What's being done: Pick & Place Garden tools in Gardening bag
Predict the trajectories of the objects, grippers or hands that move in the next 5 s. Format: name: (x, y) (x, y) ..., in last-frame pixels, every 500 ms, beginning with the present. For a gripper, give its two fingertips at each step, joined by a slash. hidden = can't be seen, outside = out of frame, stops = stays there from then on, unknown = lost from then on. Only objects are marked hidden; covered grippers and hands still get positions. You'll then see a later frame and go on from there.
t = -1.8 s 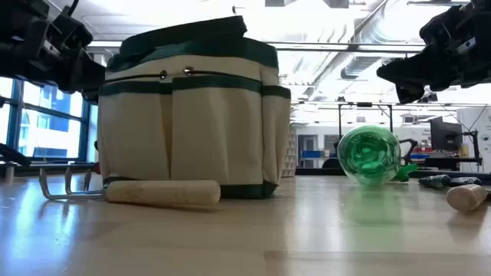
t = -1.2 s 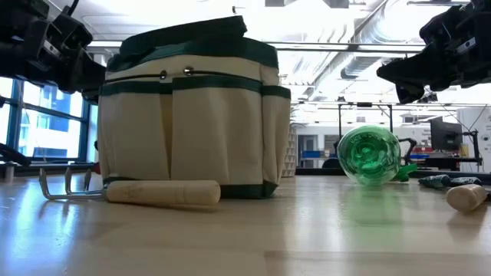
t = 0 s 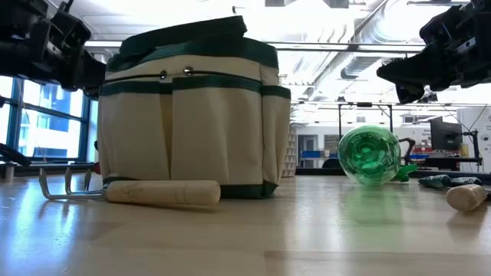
robot's left gripper: (135, 66)/(135, 66) (134, 67)/(134, 67) (134, 65)/(134, 65) (136, 65)/(136, 65) (135, 69)/(135, 68) (132, 76)/(132, 76) (132, 76)/(132, 75) (131, 75)/(131, 75) (129, 75)/(129, 75) (126, 77)/(126, 77) (122, 76)/(122, 76)
robot's right gripper: (377, 74)/(377, 74) (377, 69)/(377, 70) (372, 52)/(371, 54) (371, 18)/(366, 43) outside/(363, 3) outside/(361, 10) (349, 80)/(374, 85) (355, 104)/(383, 102) (352, 129)/(379, 125) (354, 139)/(381, 134) (363, 149)/(391, 143)

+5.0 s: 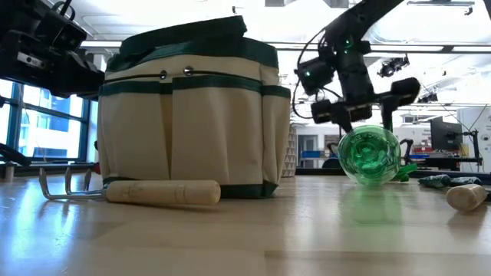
green spray bottle: (371, 156) (374, 155) (378, 155) (381, 155) (390, 154) (372, 123) (333, 57) (303, 20) (272, 19) (242, 14) (231, 16)
robot's left gripper: (122, 76)/(122, 76) (124, 77)/(124, 77) (127, 75)/(127, 75) (128, 75)/(128, 75) (128, 76)/(128, 76) (126, 74)/(125, 74) (126, 73)/(126, 73) (125, 74)/(125, 74) (110, 80)/(110, 80) (89, 120)/(89, 120) (93, 114)/(93, 114)
robot's right gripper: (363, 149)/(391, 143) (364, 173)/(394, 169) (370, 186)/(401, 185) (374, 188)/(395, 187) (377, 187)/(394, 187) (348, 151)/(362, 155) (289, 38)/(294, 54) outside outside outside outside

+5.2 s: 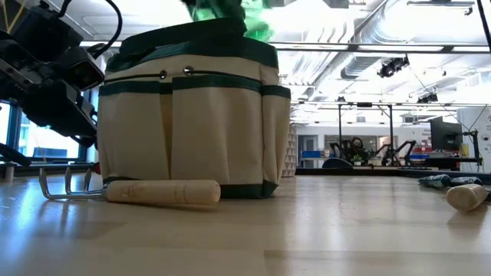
green spray bottle: (231, 19) (227, 67) (241, 89) hidden hidden hidden hidden (238, 100) (236, 99) (231, 96) (228, 101)
beige and green gardening bag: (193, 117) (221, 117) (248, 120) stops
robot's right gripper: outside/(184, 3) (209, 53)/(207, 66) (222, 72)/(219, 81) (221, 72)/(220, 84) (227, 80)/(226, 90) (232, 78)/(231, 87) (242, 60)/(241, 65) (238, 61)/(239, 66) (232, 85)/(231, 89) (229, 68)/(225, 74) (227, 71)/(226, 75)

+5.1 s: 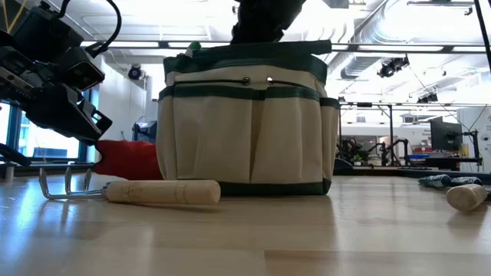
red gardening glove: (141, 160) (141, 160) (141, 160) (142, 160) (142, 160) (148, 161) (155, 162) (163, 114) (185, 57) (211, 13) (218, 8)
robot's left gripper: (99, 118)/(99, 118) (118, 90)/(118, 90) (136, 65)/(136, 64) (145, 104)/(134, 101) (146, 132)/(135, 130) (140, 171)/(131, 175) (142, 171)/(141, 172) (144, 112)/(143, 112) (194, 31)/(194, 31) (215, 9)/(215, 9) (220, 5)/(220, 5)
robot's right gripper: (222, 67)/(222, 72) (226, 54)/(227, 57) (238, 42)/(240, 47) (244, 37)/(244, 42) outside/(263, 0) outside outside outside outside/(268, 5) outside outside/(235, 2)

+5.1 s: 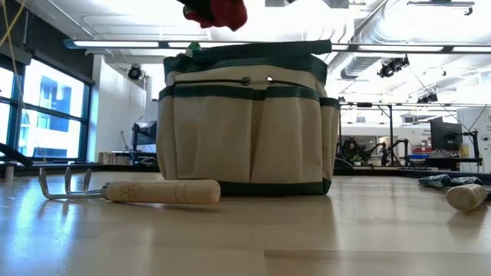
beige and green gardening bag: (248, 120) (248, 120) (248, 120) (248, 120) (248, 120) (248, 120) (248, 121) (248, 121) (239, 119) (214, 115) (201, 113)
red gardening glove: (219, 9) (228, 9) (232, 14) (250, 25) (276, 32) (302, 40) (309, 65) (302, 73) (285, 67) (265, 48) (253, 42)
robot's left gripper: (220, 5)/(220, 4) (222, 1)/(221, 1) (221, 2)/outside (192, 24)/(192, 27) (157, 38)/(154, 42) (126, 47)/(121, 47) (129, 47)/(124, 47) (131, 46)/(126, 48) stops
robot's right gripper: outside/(237, 6) (237, 10)/(243, 14) (244, 20)/(244, 20) (273, 14)/(273, 14) (302, 12)/(302, 12) (302, 46)/(302, 46) (311, 84)/(311, 84) (287, 67)/(287, 67) (266, 60)/(266, 60) (255, 51)/(255, 51) (238, 60)/(238, 61)

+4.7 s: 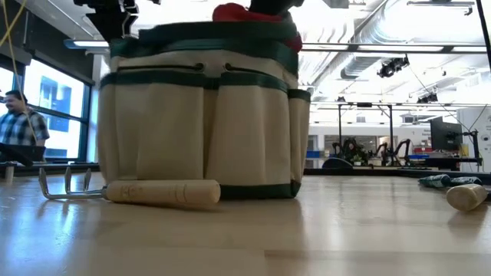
beige and green gardening bag: (203, 113) (199, 112) (196, 110) (194, 105) (191, 102) (190, 101) (186, 101) stops
red gardening glove: (258, 41) (249, 43) (241, 44) (225, 55) (216, 60) (215, 60) (212, 60) (209, 60) stops
hand rake with wooden handle: (130, 190) (126, 191) (122, 191) (112, 192) (104, 193) (102, 193) (96, 194) stops
robot's left gripper: (132, 46)/(128, 47) (133, 47)/(129, 47) (133, 47)/(128, 48) (130, 47)/(125, 47) (129, 47)/(125, 47) (125, 48)/(118, 46) (125, 48)/(118, 46) (128, 48)/(122, 45) (139, 47)/(135, 46) (141, 46)/(136, 46) (152, 44)/(148, 43)
robot's right gripper: (244, 42)/(244, 42) (233, 53)/(233, 56) (230, 40)/(229, 49) (224, 49)/(222, 70) (220, 49)/(219, 72) (211, 40)/(211, 63) (203, 13)/(201, 55) (248, 26)/(253, 38) (343, 55)/(356, 55) (397, 90)/(382, 87) (415, 129)/(378, 120)

